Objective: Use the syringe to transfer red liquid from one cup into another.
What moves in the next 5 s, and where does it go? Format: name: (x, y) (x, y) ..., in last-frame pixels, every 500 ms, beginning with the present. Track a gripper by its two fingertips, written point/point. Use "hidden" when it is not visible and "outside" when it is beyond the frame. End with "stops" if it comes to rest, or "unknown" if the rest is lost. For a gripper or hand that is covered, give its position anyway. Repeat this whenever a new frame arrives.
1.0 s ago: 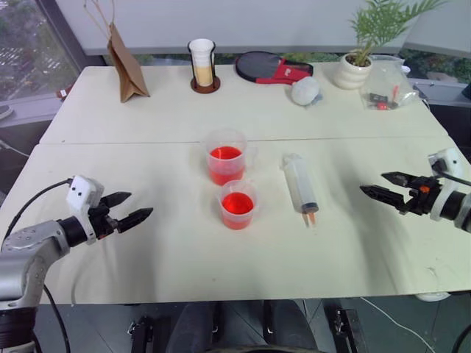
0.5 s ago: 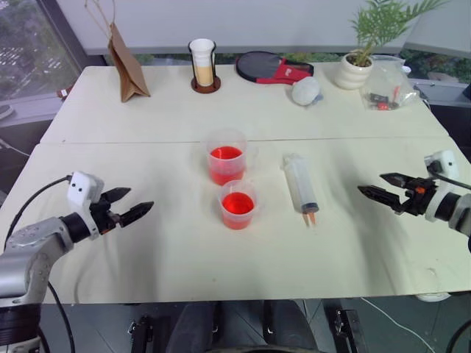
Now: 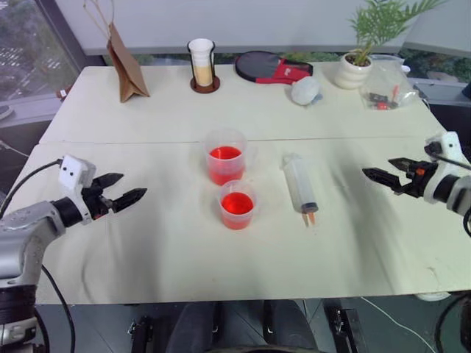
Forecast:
large clear plastic syringe: (300, 185) (300, 183) (300, 182) (300, 179) (281, 57) (211, 88) (209, 104) (206, 120) (212, 118) (209, 118) (207, 116)
left gripper: (124, 174)/(147, 189) (139, 169)/(159, 188) (157, 168)/(175, 192) (168, 165)/(183, 193) (144, 139)/(162, 163) (146, 103)/(163, 128) (168, 78)/(182, 107) (190, 53)/(202, 87) (213, 73)/(212, 78) (211, 73)/(210, 78) (208, 68)/(206, 74)
right gripper: (361, 170)/(388, 160) (335, 168)/(359, 158) (304, 172)/(324, 161) (282, 174)/(299, 161) (269, 42)/(284, 38) (197, 84)/(218, 71) (195, 101)/(215, 88) (193, 118)/(212, 104) (199, 113)/(219, 100) (196, 114)/(216, 103) (194, 117)/(214, 107)

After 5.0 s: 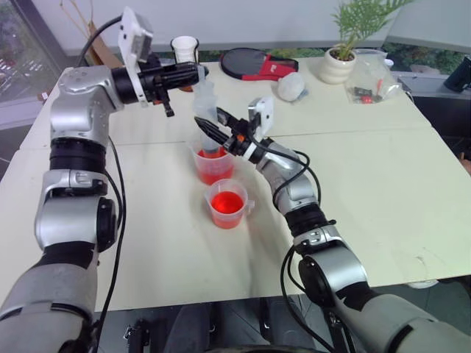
large clear plastic syringe: (207, 116) (204, 114) (222, 101) (239, 46) (240, 121) (238, 138) (237, 140) (237, 142) (235, 152) (234, 152) (260, 98)
left gripper: (208, 68)/(206, 74) (199, 59)/(203, 70) (140, 99)/(156, 119) (144, 89)/(163, 107) (176, 59)/(188, 82) (218, 52)/(225, 84) (234, 61)/(236, 87) (242, 77)/(242, 89) (244, 98)/(242, 104) (242, 100)/(241, 107) (187, 77)/(194, 95)
right gripper: (194, 117)/(214, 107) (193, 121)/(212, 110) (210, 106)/(230, 96) (230, 15)/(261, 12) (226, 120)/(251, 111) (222, 142)/(246, 131) (222, 144)/(246, 133) (222, 146)/(245, 134) (220, 151)/(243, 138) (219, 144)/(242, 131) (244, 87)/(275, 76)

